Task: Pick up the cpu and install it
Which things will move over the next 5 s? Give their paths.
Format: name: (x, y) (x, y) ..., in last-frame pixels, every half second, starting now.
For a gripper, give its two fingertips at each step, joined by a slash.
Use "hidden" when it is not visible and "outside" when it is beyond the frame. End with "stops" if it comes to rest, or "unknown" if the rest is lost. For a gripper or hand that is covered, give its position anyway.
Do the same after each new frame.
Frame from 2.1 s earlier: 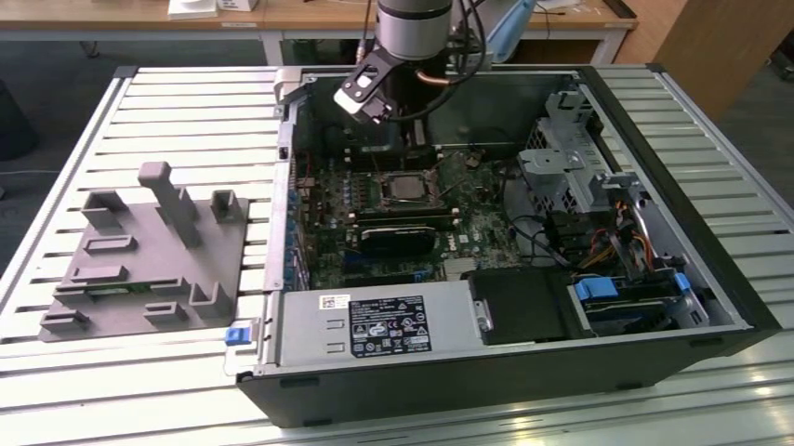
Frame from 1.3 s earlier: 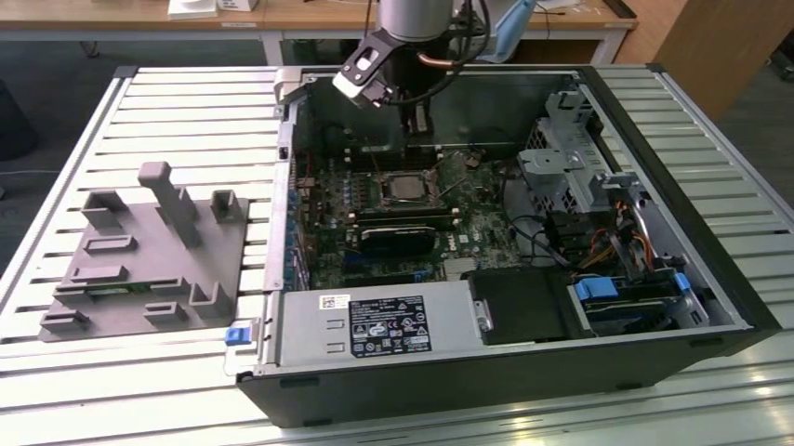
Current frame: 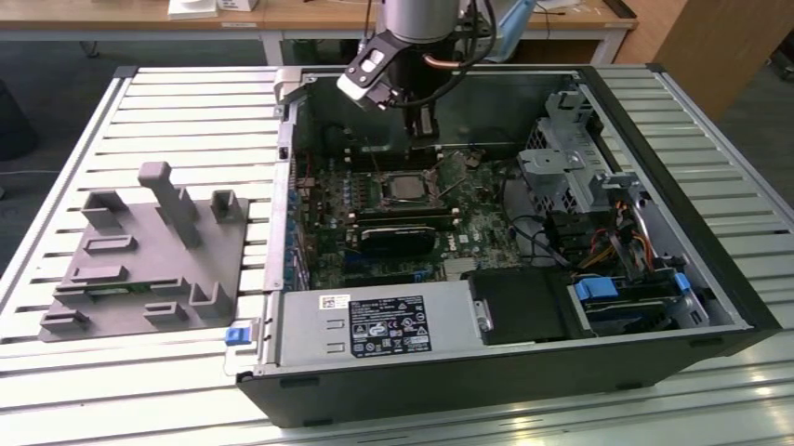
gripper: (416, 162)/(416, 162) (426, 162)/(426, 162) (439, 160)/(439, 160) (444, 161)/(444, 161) (447, 161)/(446, 161) (449, 162)/(448, 161) (453, 162)/(453, 161) (457, 161)/(457, 161) (459, 162)/(459, 161) stops

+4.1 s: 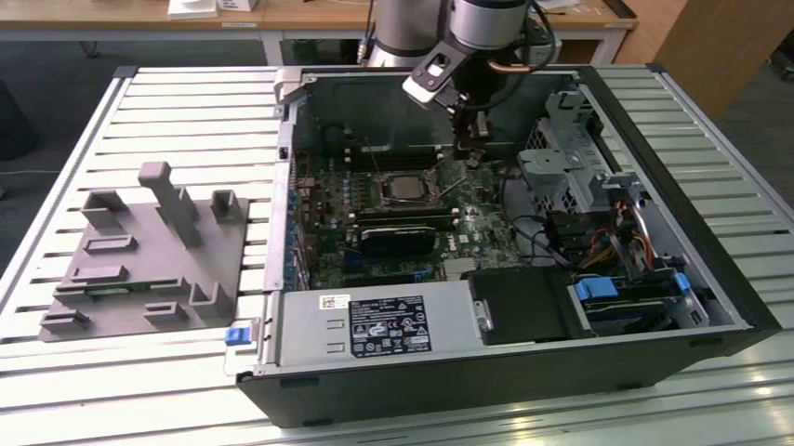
gripper: (459, 162)/(459, 162) (462, 162)/(462, 162) (466, 162)/(466, 162) (470, 162)/(470, 162) (475, 162)/(475, 162) (477, 164)/(477, 163) (476, 167)/(476, 167) (474, 167)/(474, 167) (470, 168)/(469, 167) (464, 168)/(464, 168) (460, 168)/(460, 168)

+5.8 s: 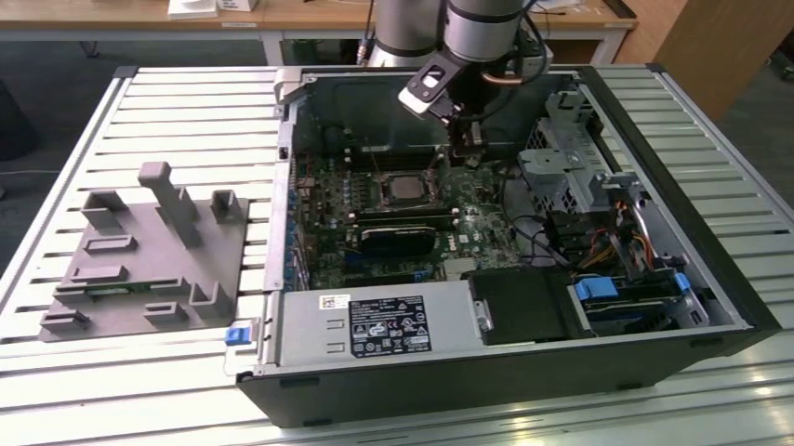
gripper: (455, 168)/(455, 168) (452, 169)/(451, 168) (449, 169)/(448, 169) (445, 169)/(445, 169) (442, 169)/(442, 169) (441, 170)/(441, 169) (439, 171)/(439, 170) (434, 172)/(434, 172) (430, 174)/(430, 174) stops

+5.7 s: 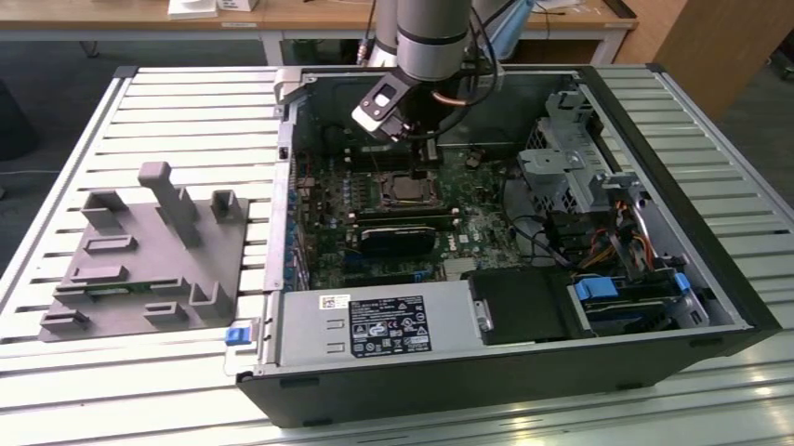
gripper: (419, 181)/(419, 181) (415, 184)/(415, 184) (413, 186)/(413, 186) (409, 187)/(409, 186) (403, 188)/(403, 187) stops

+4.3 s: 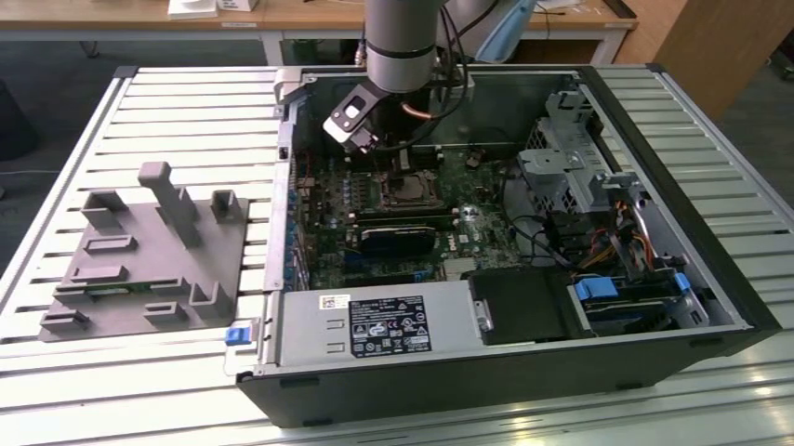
gripper: (397, 189)/(397, 189) (399, 189)/(399, 188) (402, 188)/(402, 188) (405, 188)/(405, 188) (408, 188)/(408, 188) (409, 188)/(409, 188) (409, 188)/(409, 187) (409, 186)/(409, 186) (410, 183)/(409, 183) (410, 178)/(410, 178) (411, 170)/(411, 170)

